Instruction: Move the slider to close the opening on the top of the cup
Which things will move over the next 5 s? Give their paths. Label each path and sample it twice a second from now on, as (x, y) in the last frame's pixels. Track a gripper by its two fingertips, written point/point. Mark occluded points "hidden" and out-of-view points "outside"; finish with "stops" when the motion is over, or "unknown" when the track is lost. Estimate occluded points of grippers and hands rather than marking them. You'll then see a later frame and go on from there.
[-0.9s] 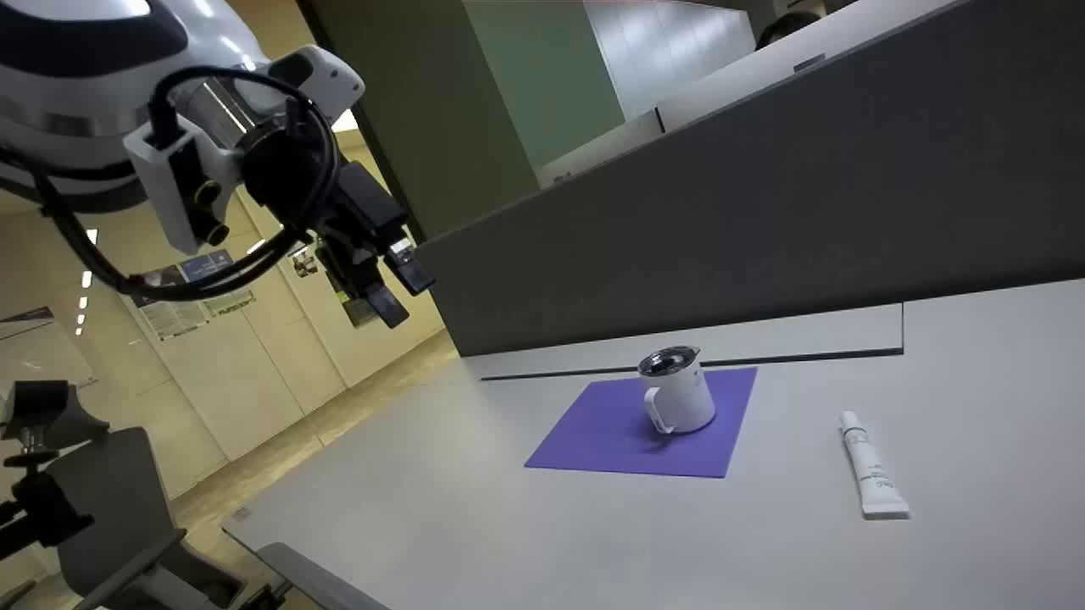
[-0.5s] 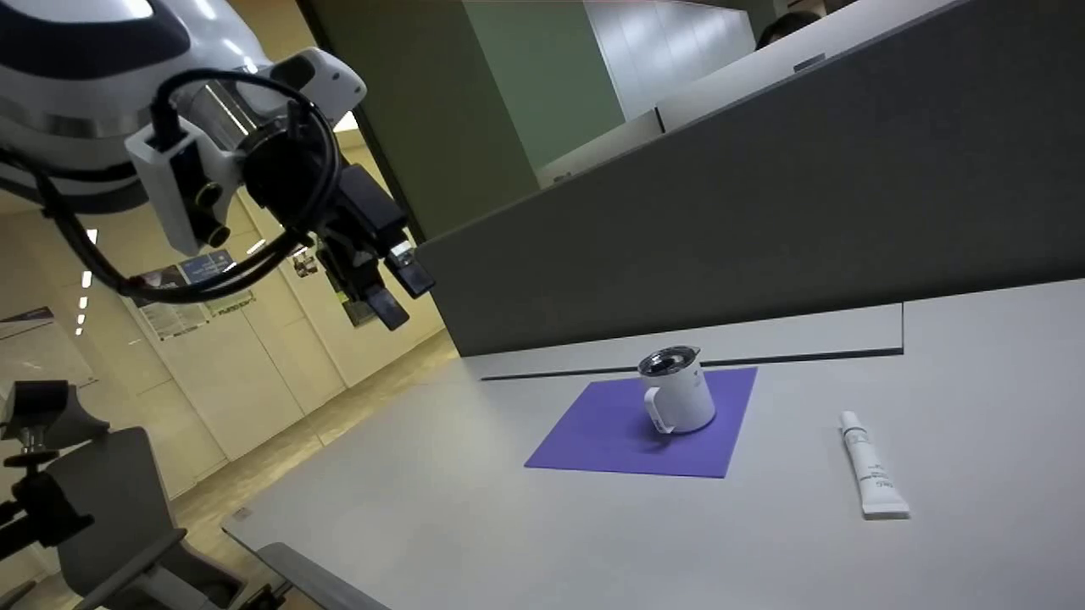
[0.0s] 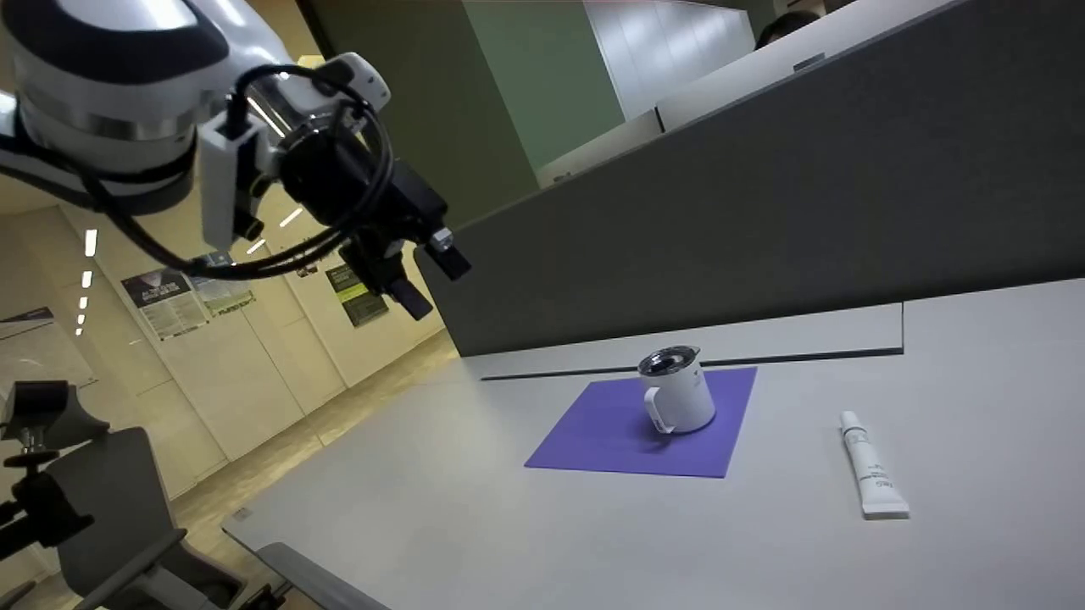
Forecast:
gripper: (461, 272)/(426, 311) (562, 287)/(510, 327) (626, 328)/(595, 343) (630, 321)/(629, 321) (633, 320)/(632, 320) (658, 303)/(658, 304) (675, 325)/(675, 325) (676, 338)/(676, 338) (673, 346)/(673, 347) (671, 359)/(670, 359) (666, 361)/(666, 361)

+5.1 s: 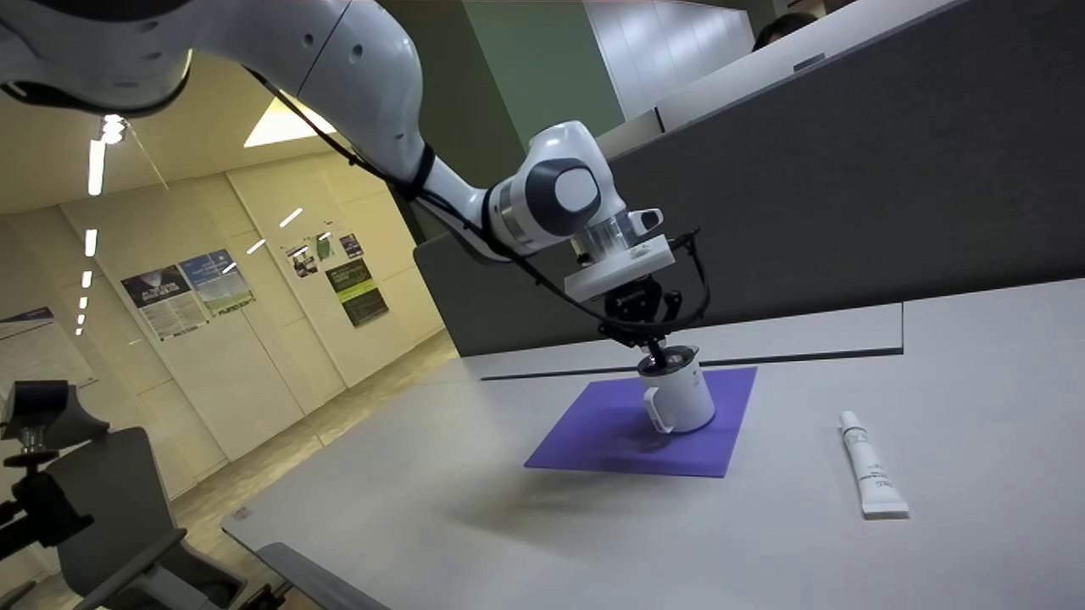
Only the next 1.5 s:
gripper: (664, 362)/(664, 362) (664, 343)/(664, 343) (643, 283)/(622, 289) (663, 266)/(609, 283)

